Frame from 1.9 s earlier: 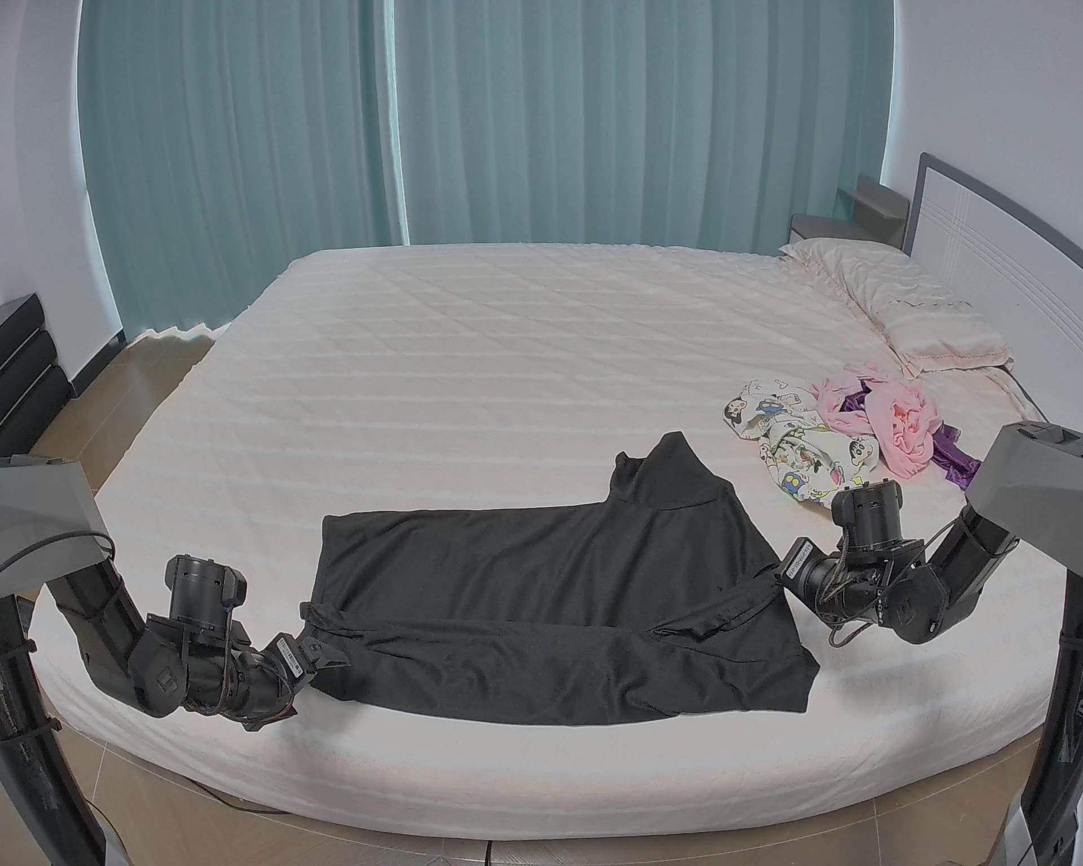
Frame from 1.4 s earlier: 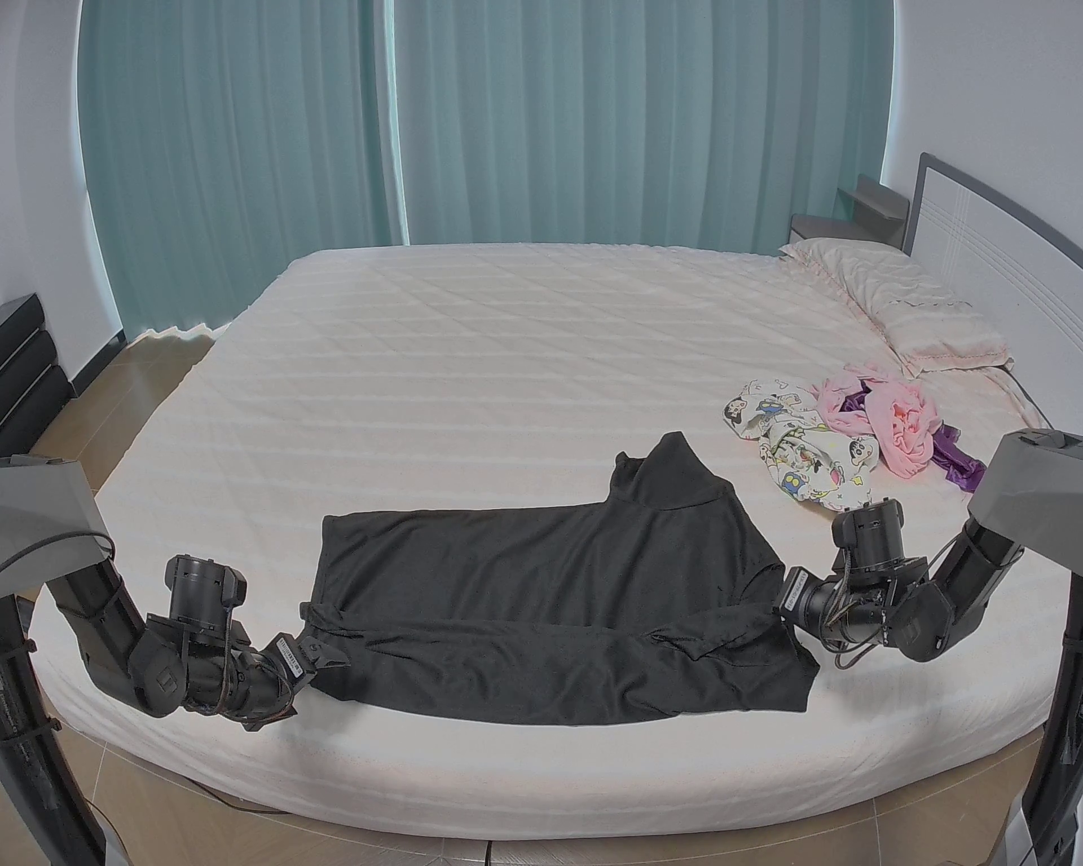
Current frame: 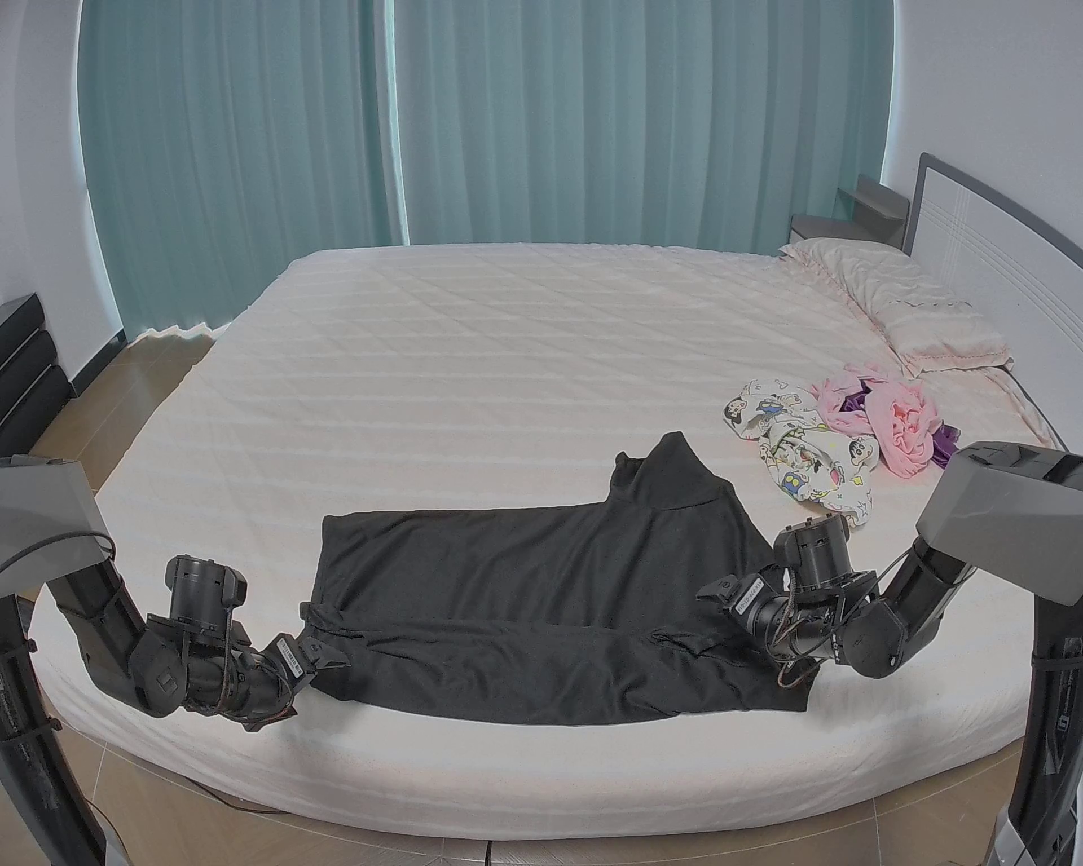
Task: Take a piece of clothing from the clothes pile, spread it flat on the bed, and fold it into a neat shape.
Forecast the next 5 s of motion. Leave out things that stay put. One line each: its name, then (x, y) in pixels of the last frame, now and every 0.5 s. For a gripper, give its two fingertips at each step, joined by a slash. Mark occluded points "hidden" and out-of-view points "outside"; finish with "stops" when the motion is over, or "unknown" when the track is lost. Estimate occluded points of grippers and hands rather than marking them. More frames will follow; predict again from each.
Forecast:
robot's right gripper: (703, 593)/(750, 644) (730, 617)/(733, 620) (741, 585)/(743, 588) (747, 596)/(749, 598) (734, 655)/(741, 661) (724, 627)/(785, 675) (721, 618)/(776, 661) (732, 619)/(781, 658) (769, 635)/(771, 637) (781, 614)/(783, 616) (767, 588)/(811, 631)

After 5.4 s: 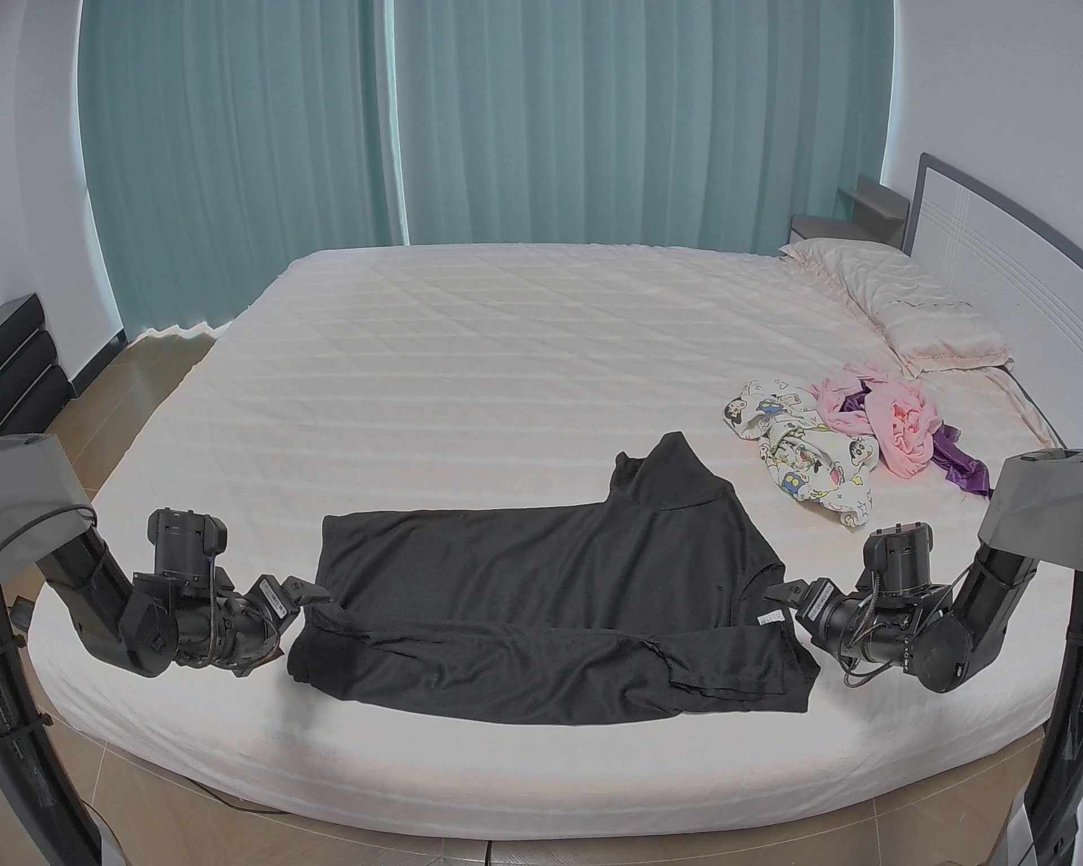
robot's left gripper: (282, 651)/(327, 598) (288, 624)/(342, 583) (305, 616)/(325, 603) (296, 603)/(299, 601) (297, 605)/(300, 602) (298, 605)/(301, 602) (293, 601)/(296, 599) (279, 594)/(282, 592) (255, 625)/(258, 623) (253, 671)/(257, 669) (256, 648)/(260, 646)
robot's right gripper: (771, 593)/(815, 636) (771, 586)/(813, 632) (773, 594)/(817, 639) (763, 598)/(813, 628) (747, 607)/(799, 623) (728, 614)/(776, 626) (759, 610)/(762, 611) (781, 595)/(784, 596) (808, 599)/(810, 600) (823, 617)/(826, 618) (831, 604)/(833, 605)

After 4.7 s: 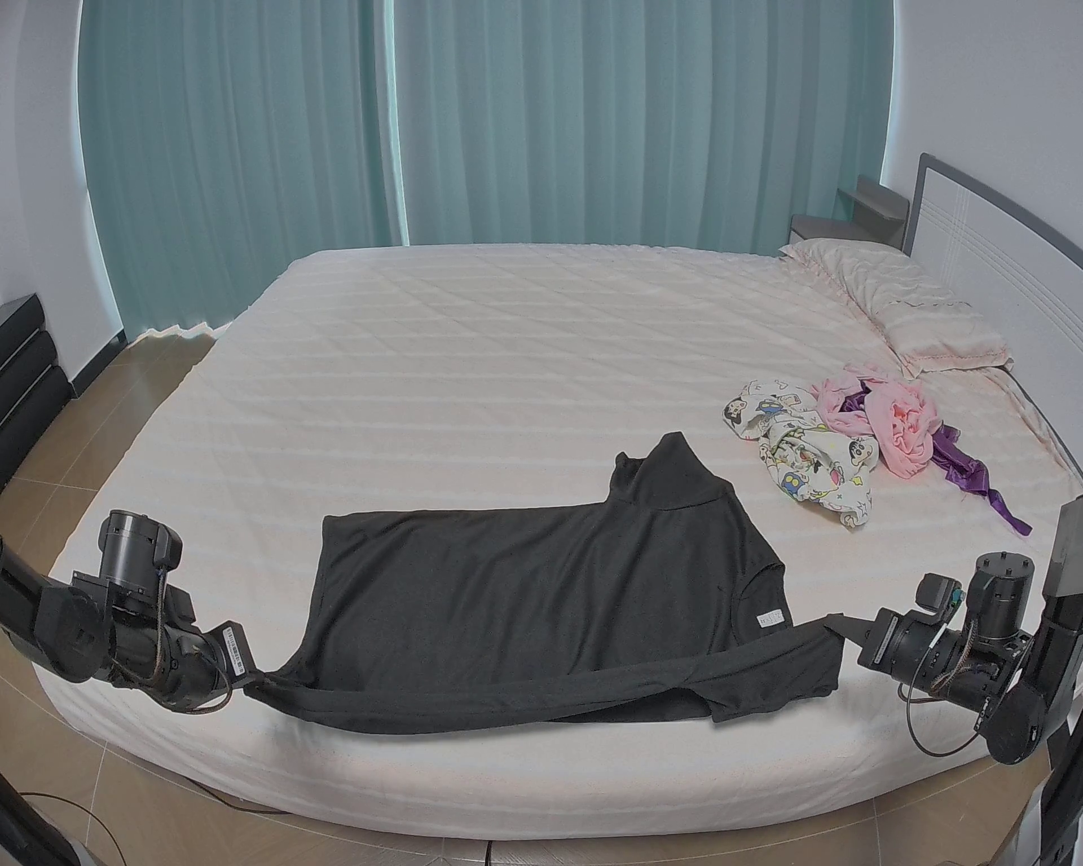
black T-shirt: (565, 609) (569, 600) (567, 600) (568, 600) (568, 599) (569, 601) (569, 625) (572, 657) (568, 662) (558, 665) (558, 665)
robot's left gripper: (258, 681)/(262, 679) (257, 637)/(260, 635) (278, 616)/(282, 614) (301, 608)/(304, 606) (295, 620)/(330, 600) (273, 625)/(324, 579) (268, 633)/(314, 578) (268, 634)/(312, 578) (268, 630)/(313, 574) (267, 609)/(311, 553) (282, 579)/(331, 537)
robot's right gripper: (829, 617)/(832, 619) (827, 595)/(829, 596) (799, 580)/(801, 581) (783, 583)/(786, 584) (762, 584)/(796, 600) (786, 552)/(821, 588) (788, 554)/(821, 593) stops

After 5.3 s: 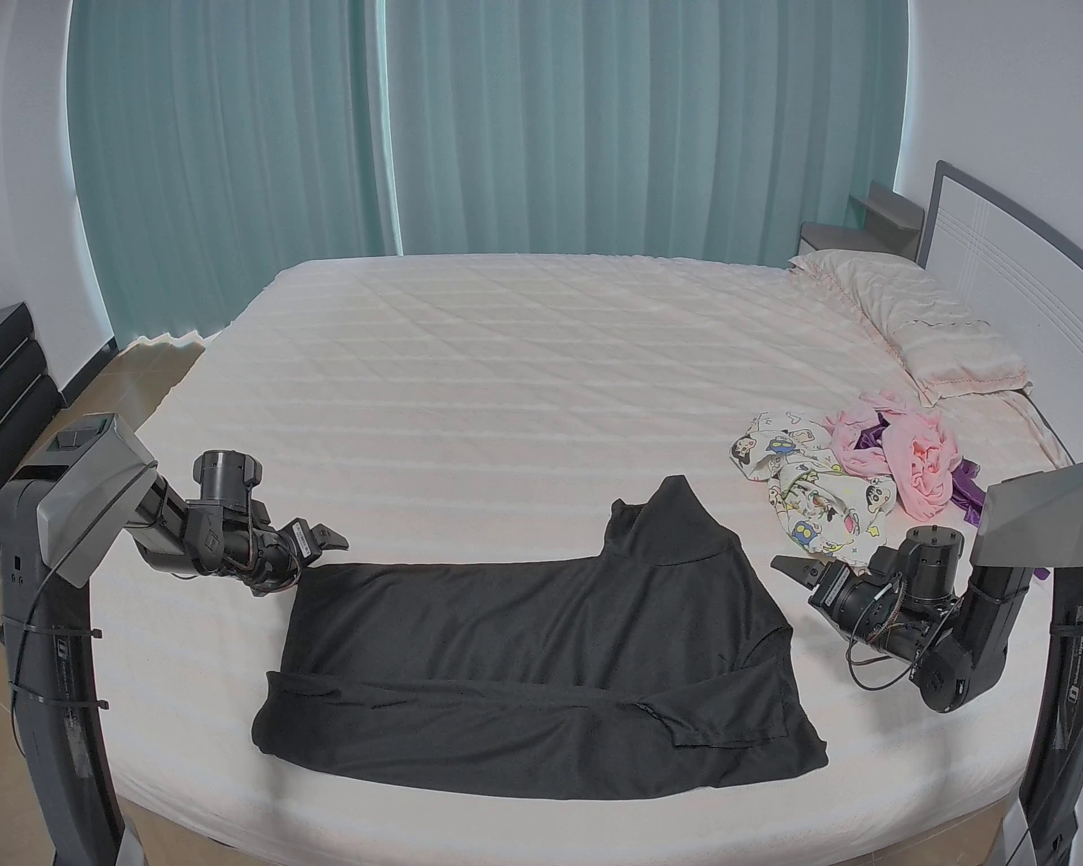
robot's left gripper: (294, 580)/(344, 546) (293, 576)/(341, 547) (322, 571)/(325, 569) (311, 540)/(314, 538) (307, 539)/(310, 537) (308, 541)/(311, 539) (307, 539)/(310, 537) (303, 532)/(306, 530) (301, 529)/(303, 527) (293, 544)/(296, 543) (287, 585)/(290, 584)
robot's right gripper: (776, 560)/(811, 598) (772, 563)/(808, 600) (751, 546)/(789, 584) (710, 512)/(760, 537) (687, 505)/(739, 527) (684, 522)/(729, 541) (719, 518)/(721, 519) (738, 494)/(741, 496) (749, 497)/(752, 499) (755, 506)/(758, 507) (764, 549)/(767, 550)

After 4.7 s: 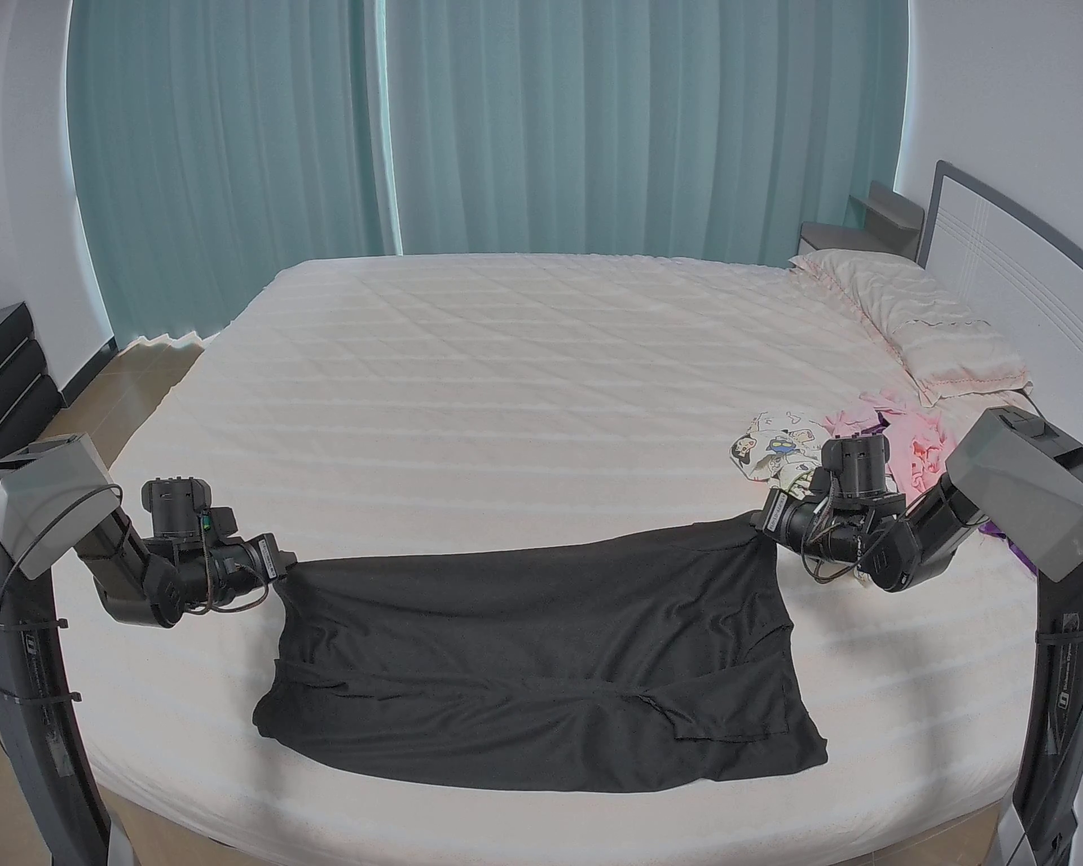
black T-shirt: (552, 660) (553, 685) (552, 692) stops
robot's left gripper: (289, 559)/(293, 557) (288, 610)/(291, 610) (290, 651)/(294, 650) (248, 656)/(299, 640) (249, 643)/(281, 596) (247, 639)/(280, 592) (249, 645)/(281, 600) stops
robot's right gripper: (758, 518)/(761, 519) (765, 573)/(768, 574) (758, 624)/(765, 626) (741, 595)/(794, 617) (721, 592)/(771, 616) (738, 623)/(749, 628) (762, 649)/(765, 650) (775, 664)/(778, 664) (746, 635)/(798, 648) (729, 603)/(778, 623) (739, 637)/(751, 641)

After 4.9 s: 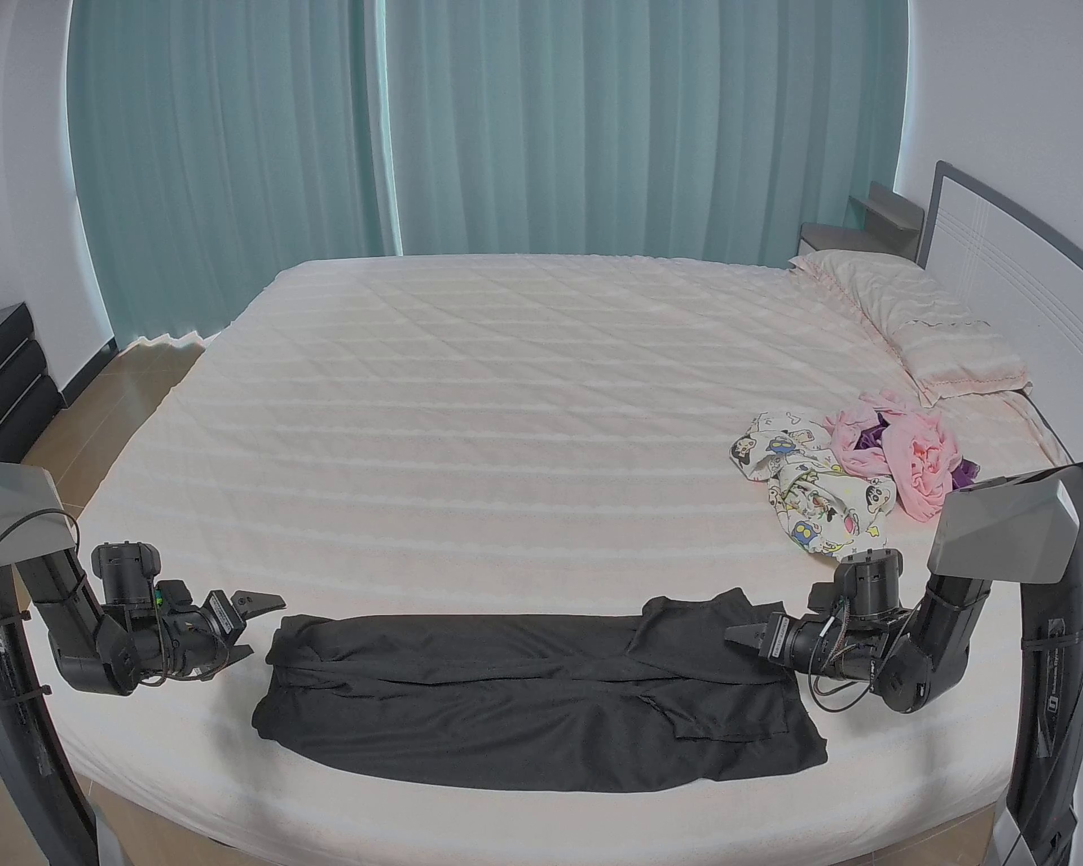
robot's left gripper: (250, 648)/(282, 603) (250, 648)/(282, 603) (250, 648)/(282, 604) (251, 616)/(290, 572) (280, 609)/(326, 573) (288, 628)/(330, 606) (295, 605)/(298, 603) (288, 586)/(291, 584) stops
robot's right gripper: (728, 630)/(760, 641) (754, 652)/(757, 652) (757, 659)/(763, 660) (743, 632)/(795, 642) (745, 623)/(796, 636) (745, 621)/(795, 635) (747, 617)/(798, 631) (756, 596)/(802, 618) (738, 614)/(786, 633) (764, 621)/(767, 622) (769, 610)/(772, 611)

